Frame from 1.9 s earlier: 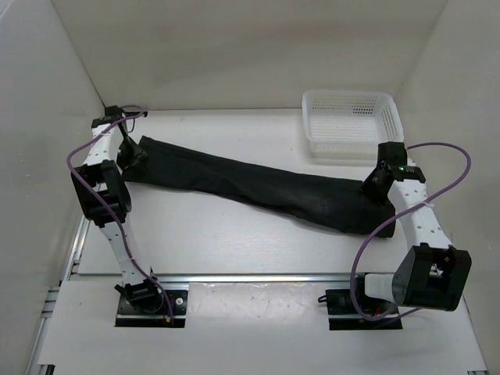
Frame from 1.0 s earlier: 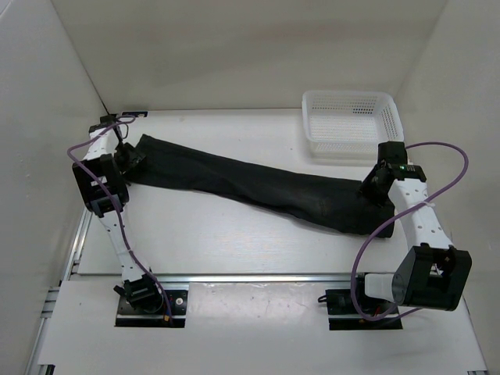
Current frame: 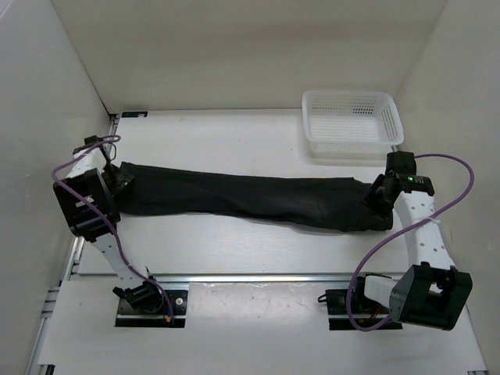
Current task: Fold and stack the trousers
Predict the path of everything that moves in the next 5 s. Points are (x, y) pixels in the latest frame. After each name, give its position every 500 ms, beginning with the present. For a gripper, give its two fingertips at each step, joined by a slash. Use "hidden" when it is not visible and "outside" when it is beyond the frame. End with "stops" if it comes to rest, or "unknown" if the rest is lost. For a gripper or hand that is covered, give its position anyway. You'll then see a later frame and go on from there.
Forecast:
black trousers: (254, 198) (254, 198) (255, 198) (267, 199) (278, 202) stops
robot's left gripper: (115, 210)/(130, 193) (113, 210)/(124, 197) (116, 196)/(118, 193) (145, 143)/(148, 141) (222, 197)/(248, 194) (239, 189)/(264, 191) (237, 208)/(246, 210) (240, 189)/(241, 190) (252, 174)/(253, 174) (246, 189)/(269, 192) (250, 208)/(267, 213)

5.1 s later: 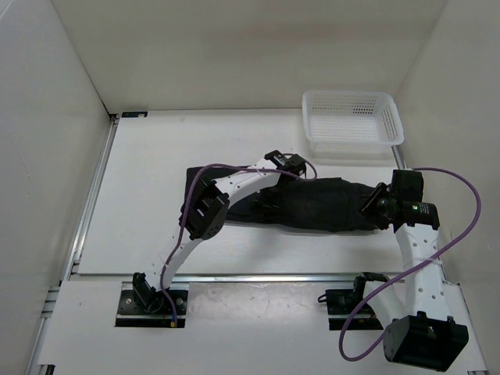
black trousers: (282, 202) (282, 202) (283, 202) (285, 203) (287, 205) (286, 207) (286, 207) (280, 205) (230, 189) (230, 184) (241, 184)
robot's left gripper: (252, 209)/(266, 213) (254, 204)/(257, 204) (259, 198)/(261, 198) (274, 214)/(276, 215) (278, 197)/(281, 197) (263, 210)/(288, 212) (190, 200)/(214, 192) (208, 206)/(208, 206) (164, 158)/(166, 157) (187, 145)/(189, 144) (225, 142)/(227, 141)
robot's right gripper: (358, 211)/(366, 217) (358, 211)/(366, 217) (358, 211)/(366, 217) (358, 211)/(366, 217) (357, 211)/(366, 218) (357, 211)/(366, 218) (357, 211)/(366, 218) (356, 211)/(365, 218) (350, 210)/(359, 217) (327, 208)/(343, 219) (302, 199)/(307, 202)

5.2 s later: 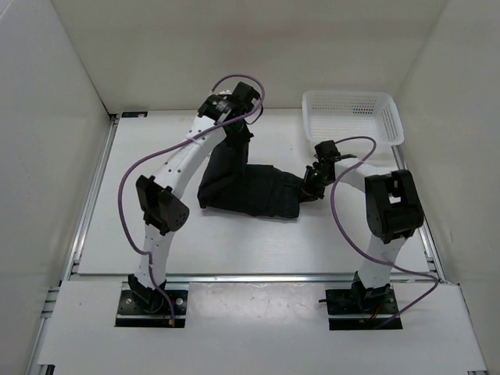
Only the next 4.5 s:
black trousers: (245, 184) (256, 186) (252, 187) (253, 185) (259, 185) (265, 190) (265, 192) (264, 198) stops
robot's left gripper: (240, 147)/(242, 146) (281, 168)/(300, 164) (223, 163)/(231, 161) (200, 178)/(212, 174) (204, 177)/(215, 174) (230, 176)/(233, 176) (233, 196)/(233, 196) (236, 183)/(236, 183) (227, 176)/(227, 176) (190, 141)/(217, 134)
robot's right gripper: (297, 199)/(298, 200) (304, 204)/(312, 208) (288, 185)/(307, 193) (280, 194)/(280, 194) (290, 175)/(290, 175) (298, 198)/(317, 201) (300, 206)/(300, 206) (303, 178)/(303, 178) (301, 177)/(301, 177) (332, 148)/(360, 157)

